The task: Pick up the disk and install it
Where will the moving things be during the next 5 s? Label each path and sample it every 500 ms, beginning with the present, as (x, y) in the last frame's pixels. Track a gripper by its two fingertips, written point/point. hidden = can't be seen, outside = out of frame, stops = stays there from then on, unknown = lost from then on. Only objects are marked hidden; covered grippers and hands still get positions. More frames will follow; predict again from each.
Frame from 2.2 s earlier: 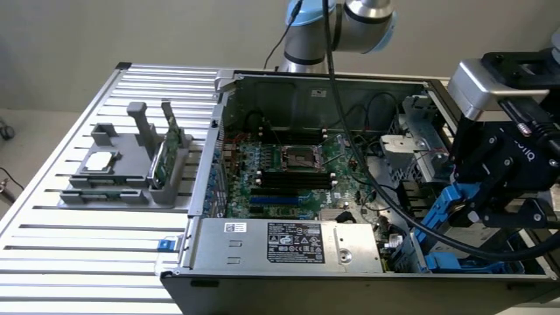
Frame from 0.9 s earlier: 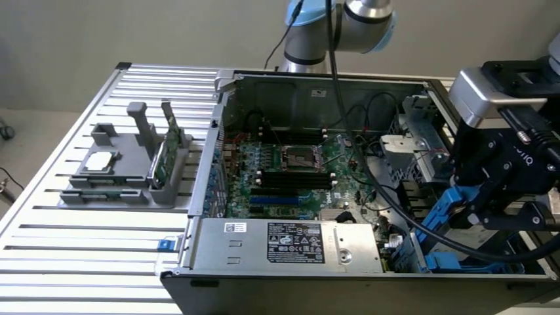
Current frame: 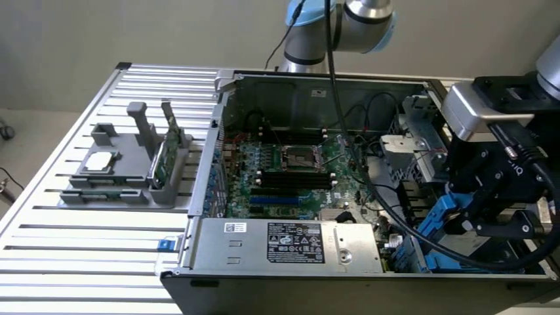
hard disk in blue caddy: (448, 233) (444, 237) (441, 241) (438, 246) (436, 251) (433, 255) stops
gripper: (441, 217)/(449, 234) (438, 221)/(445, 238) (435, 225)/(442, 241) (432, 228)/(438, 244) (430, 226)/(439, 248) (430, 221)/(441, 248) (433, 216)/(445, 243) (438, 221)/(446, 238) (445, 228)/(446, 231) (450, 229)/(451, 230) (452, 231)/(453, 232)

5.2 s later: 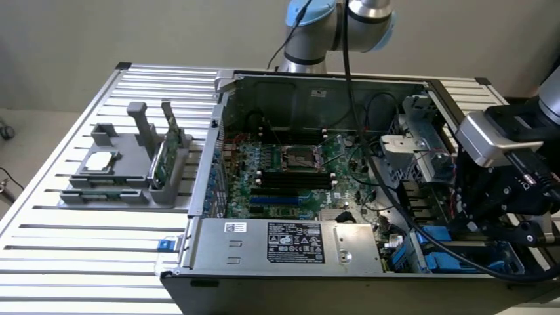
gripper: (454, 232)/(454, 233) (455, 235)/(455, 235) (454, 237)/(454, 237) (454, 238)/(454, 238) (455, 237)/(455, 237) (464, 229)/(464, 229) (466, 223)/(467, 223) (472, 217)/(472, 217) stops

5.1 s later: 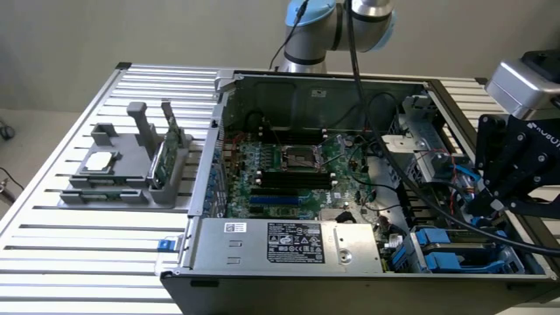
gripper: (472, 216)/(473, 217) (469, 211)/(476, 222) (469, 211)/(476, 222) (469, 210)/(475, 221) (469, 210)/(474, 221) (469, 209)/(473, 220) (470, 209)/(473, 219) (471, 207)/(474, 217) (476, 203)/(477, 213) stops

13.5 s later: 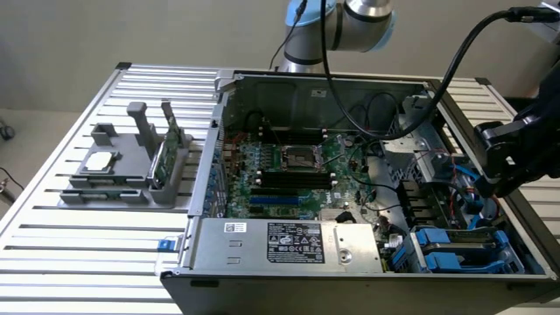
gripper: (489, 196)/(477, 196) (490, 197)/(478, 196) (492, 198)/(479, 196) (493, 199)/(479, 196) (494, 200)/(480, 196) (494, 201)/(481, 196) (498, 201)/(484, 196) (508, 203)/(495, 198) (505, 209)/(492, 204) (502, 214)/(489, 208) (498, 218)/(486, 212)

